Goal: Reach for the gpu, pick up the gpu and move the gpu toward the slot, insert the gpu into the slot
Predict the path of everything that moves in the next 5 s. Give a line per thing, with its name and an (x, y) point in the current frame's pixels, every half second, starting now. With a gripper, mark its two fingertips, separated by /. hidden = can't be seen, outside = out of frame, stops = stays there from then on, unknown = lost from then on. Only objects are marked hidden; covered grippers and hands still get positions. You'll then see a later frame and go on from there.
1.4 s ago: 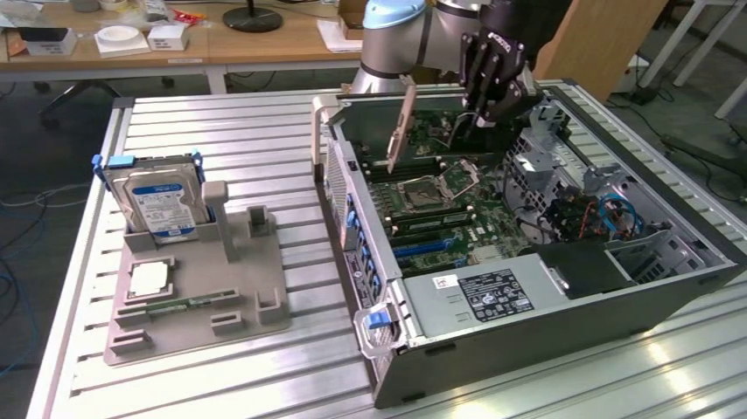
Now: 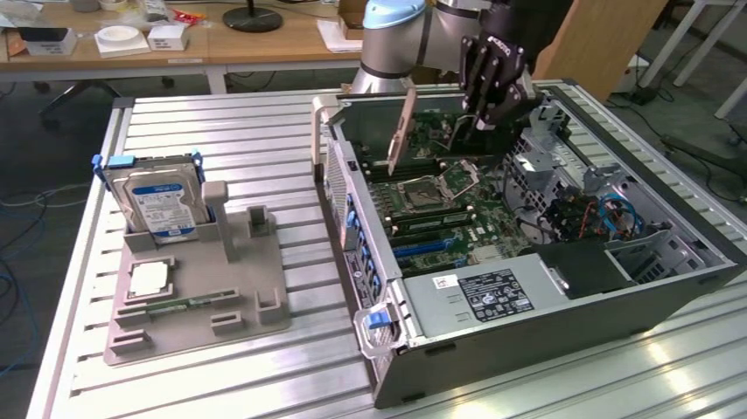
green graphics card: (455, 133) (455, 135) (454, 137) (454, 139) (453, 143) (453, 145) (452, 146) (451, 148) stops
black robot gripper: (482, 139)/(479, 132) (481, 141)/(478, 134) (480, 143)/(477, 136) (480, 145)/(476, 138) (479, 147)/(475, 140) (477, 149)/(474, 142) (476, 152)/(473, 145) stops

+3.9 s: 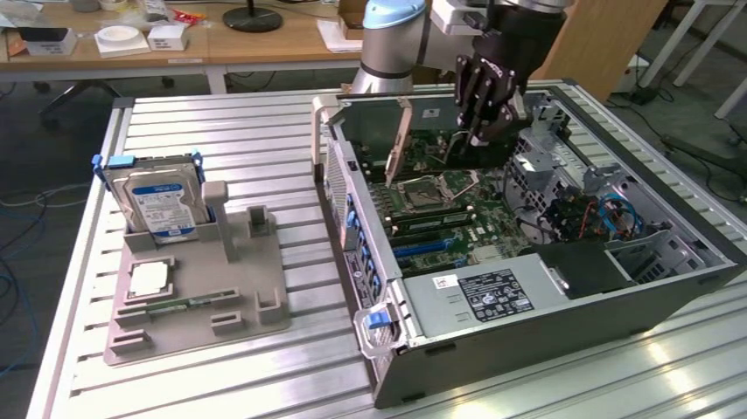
green graphics card: (451, 149) (450, 150) (450, 152) (449, 154) (449, 155) (448, 157) (448, 159) (448, 161) stops
black robot gripper: (475, 155)/(472, 148) (475, 156)/(471, 149) (474, 157)/(471, 150) (474, 158)/(470, 151) (473, 161)/(469, 154) (472, 162)/(468, 155) (472, 164)/(468, 157) (471, 166)/(468, 159) stops

